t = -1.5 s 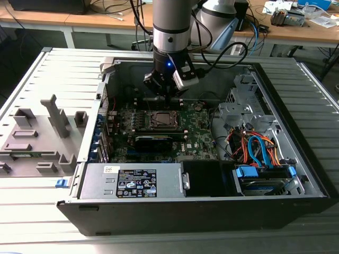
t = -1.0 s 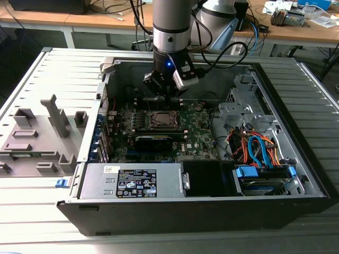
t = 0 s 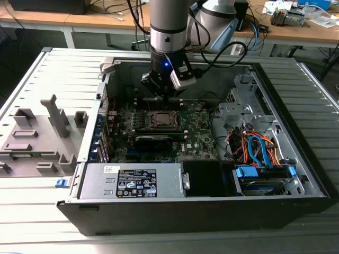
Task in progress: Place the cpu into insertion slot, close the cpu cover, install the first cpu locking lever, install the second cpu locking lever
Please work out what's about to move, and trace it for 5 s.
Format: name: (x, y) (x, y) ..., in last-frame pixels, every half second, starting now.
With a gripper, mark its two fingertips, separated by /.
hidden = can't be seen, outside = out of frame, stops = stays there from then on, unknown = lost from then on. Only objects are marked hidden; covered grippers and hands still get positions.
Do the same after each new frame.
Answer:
gripper: (166, 106)/(166, 106) (163, 106)/(163, 106) (162, 106)/(162, 106) (161, 106)/(161, 106) (160, 106)/(160, 106) (159, 106)/(159, 106) (158, 106)/(158, 105) (157, 105)/(157, 105) (156, 105)/(156, 105) (155, 105)/(155, 105) (152, 105)/(151, 105)

